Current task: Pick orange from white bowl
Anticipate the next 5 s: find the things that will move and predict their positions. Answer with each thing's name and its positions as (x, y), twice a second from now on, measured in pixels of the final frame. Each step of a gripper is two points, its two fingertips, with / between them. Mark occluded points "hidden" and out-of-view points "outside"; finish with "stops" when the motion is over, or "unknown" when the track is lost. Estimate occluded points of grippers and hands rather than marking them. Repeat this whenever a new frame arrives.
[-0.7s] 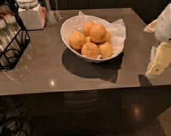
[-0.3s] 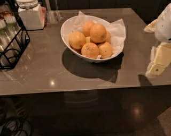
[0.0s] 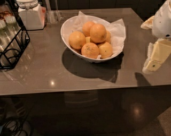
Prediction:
white gripper with cream fingers: (146, 72)/(141, 27) (130, 56)/(125, 18) (125, 50)/(119, 14) (120, 47)/(115, 13) (111, 44)/(106, 14) (105, 43)/(101, 16) (102, 45)/(98, 20) (99, 47)/(96, 23) (98, 47)/(96, 24) stops

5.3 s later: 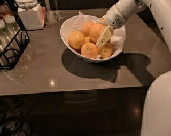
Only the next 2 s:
orange: (98, 33) (96, 31) (96, 31) (98, 29) (99, 26)
white gripper with cream fingers: (98, 46)/(96, 24) (95, 41)/(94, 25) (95, 41)/(94, 25) (97, 41)/(96, 22) (97, 41)/(95, 18)

